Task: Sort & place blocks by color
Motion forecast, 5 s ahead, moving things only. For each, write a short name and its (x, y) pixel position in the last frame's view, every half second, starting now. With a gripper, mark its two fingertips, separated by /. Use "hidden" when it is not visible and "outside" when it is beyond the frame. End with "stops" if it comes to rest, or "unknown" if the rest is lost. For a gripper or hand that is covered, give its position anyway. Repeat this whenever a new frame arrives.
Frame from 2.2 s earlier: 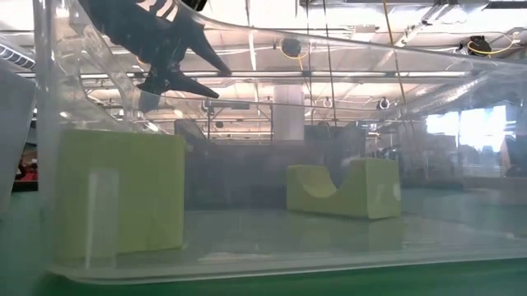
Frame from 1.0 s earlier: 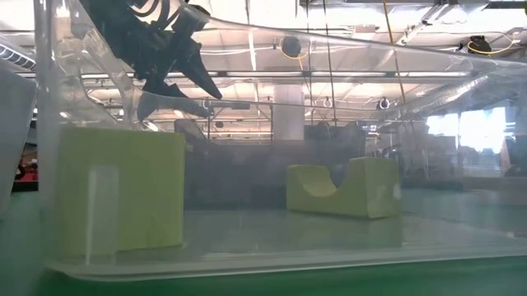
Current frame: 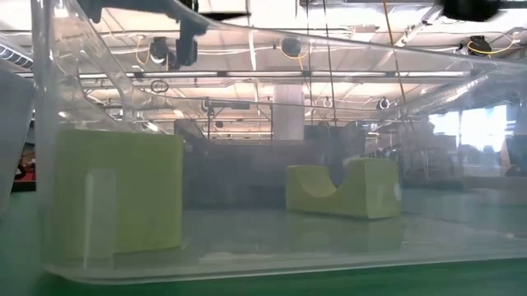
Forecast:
robot's left gripper: (250, 12)/outside outside outside outside (247, 4)/outside outside outside outside outside outside outside
robot's right gripper: outside outside outside outside outside outside outside/(237, 11) outside/(267, 1) outside outside outside

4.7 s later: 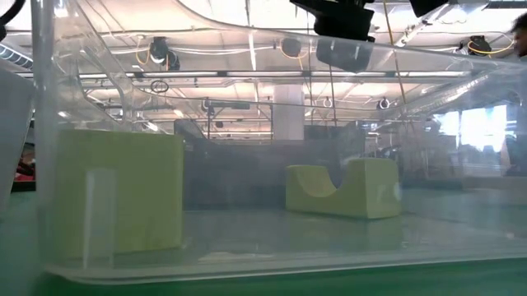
robot's left gripper: outside outside outside outside (226, 24)/outside (225, 37)/(226, 19) (220, 54)/(224, 38) (217, 64)/(221, 48) (217, 64)/(221, 48) (218, 61)/(222, 47) (231, 44)/(234, 31)
robot's right gripper: outside outside (358, 24)/(367, 85) (459, 28)/(467, 81) (341, 50)/(348, 81) (360, 77)/(367, 98) (458, 112)/(440, 123) (495, 145)/(460, 153) (513, 197)/(491, 199) (447, 168)/(446, 172) (309, 44)/(313, 53)

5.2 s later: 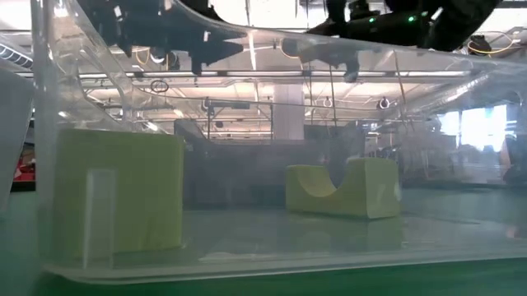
robot's left gripper: (243, 48)/(246, 35) (255, 61)/(263, 43) (258, 57)/(263, 44) (262, 52)/(264, 41) (248, 90)/(253, 82) (246, 147)/(253, 141) (246, 153)/(257, 146) (251, 132)/(264, 120) (205, 123)/(216, 119) (147, 155)/(162, 155) (147, 176)/(159, 177)
robot's right gripper: (299, 39)/(303, 48) (253, 38)/(255, 46) (247, 28)/(248, 37) (245, 26)/(247, 37) (277, 36)/(282, 65) (312, 57)/(323, 88) (315, 65)/(326, 92) (316, 87)/(328, 114) (310, 88)/(321, 112) stops

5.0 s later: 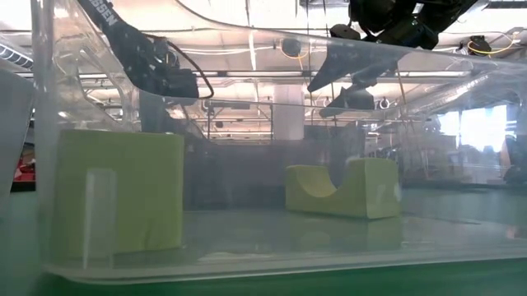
dark green block: hidden hidden hidden hidden hidden hidden hidden (215, 76) (224, 32) hidden hidden
robot's left gripper: (147, 176)/(159, 177) (154, 175)/(173, 174) (165, 173)/(183, 171) (162, 177)/(181, 175) (156, 176)/(176, 176) (146, 184)/(166, 184) (167, 181)/(177, 180) (199, 124)/(207, 119) (228, 30)/(231, 16) outside outside
robot's right gripper: (310, 89)/(321, 112) (310, 89)/(321, 112) (310, 96)/(324, 114) (310, 96)/(324, 114) (309, 95)/(325, 115) (309, 95)/(325, 115) (309, 95)/(325, 115) (309, 96)/(325, 115) stops

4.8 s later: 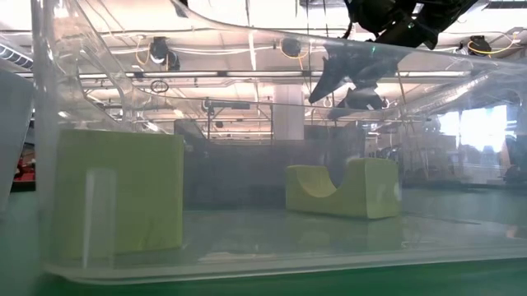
robot's left gripper: outside outside outside outside (50, 26)/outside (173, 63)/(185, 48) (176, 121)/(188, 115) (164, 156)/(175, 153) (173, 164)/(181, 160) (158, 168)/(167, 164) (161, 166)/(178, 158)
robot's right gripper: (311, 100)/(328, 115) (311, 99)/(329, 116) (311, 99)/(329, 116) (299, 80)/(316, 100) (288, 39)/(301, 66) (288, 28)/(299, 56) stops

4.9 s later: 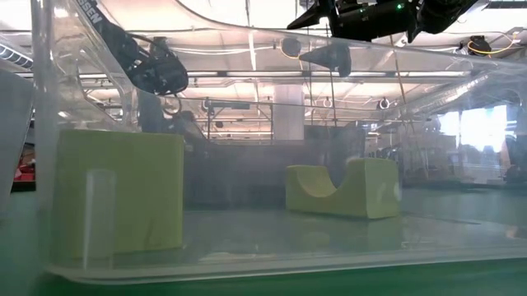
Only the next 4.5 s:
robot's left gripper: (162, 166)/(176, 159) (156, 172)/(180, 161) (164, 179)/(189, 173) (159, 183)/(184, 179) (168, 180)/(178, 179) (171, 183)/(176, 182) (178, 169)/(199, 164) (178, 96)/(197, 89) (202, 55)/(216, 42) (223, 19)/outside
robot's right gripper: (288, 28)/(299, 56) (288, 28)/(299, 56) (288, 28)/(299, 56) (288, 28)/(299, 56) (288, 28)/(299, 56) (288, 28)/(299, 56) (288, 28)/(299, 56) (288, 28)/(299, 56) (288, 28)/(299, 56) (289, 16)/(295, 50)

